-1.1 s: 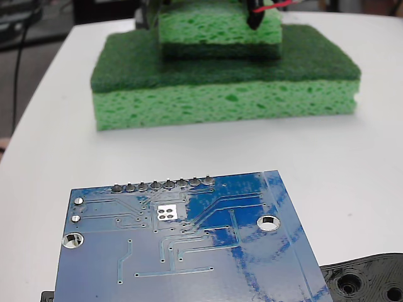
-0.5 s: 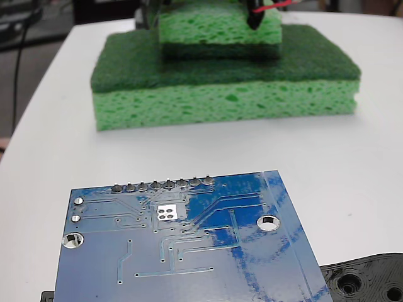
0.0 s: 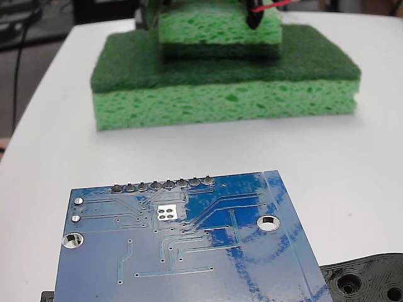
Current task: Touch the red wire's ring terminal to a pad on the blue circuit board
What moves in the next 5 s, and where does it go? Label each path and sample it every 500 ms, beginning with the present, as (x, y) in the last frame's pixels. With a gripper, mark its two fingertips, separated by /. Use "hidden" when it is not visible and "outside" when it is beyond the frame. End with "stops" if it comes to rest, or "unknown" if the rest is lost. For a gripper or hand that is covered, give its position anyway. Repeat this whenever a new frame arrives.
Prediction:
red wire with ring terminal: (276, 5) hidden hidden hidden hidden (160, 157) (159, 160) (168, 165) (171, 172) (172, 176) hidden
black gripper: (148, 28)/(253, 27) outside outside outside outside (11, 99)/(150, 113) (11, 102)/(150, 116) (18, 106)/(158, 122) (18, 112)/(160, 129) (18, 117)/(158, 135) outside

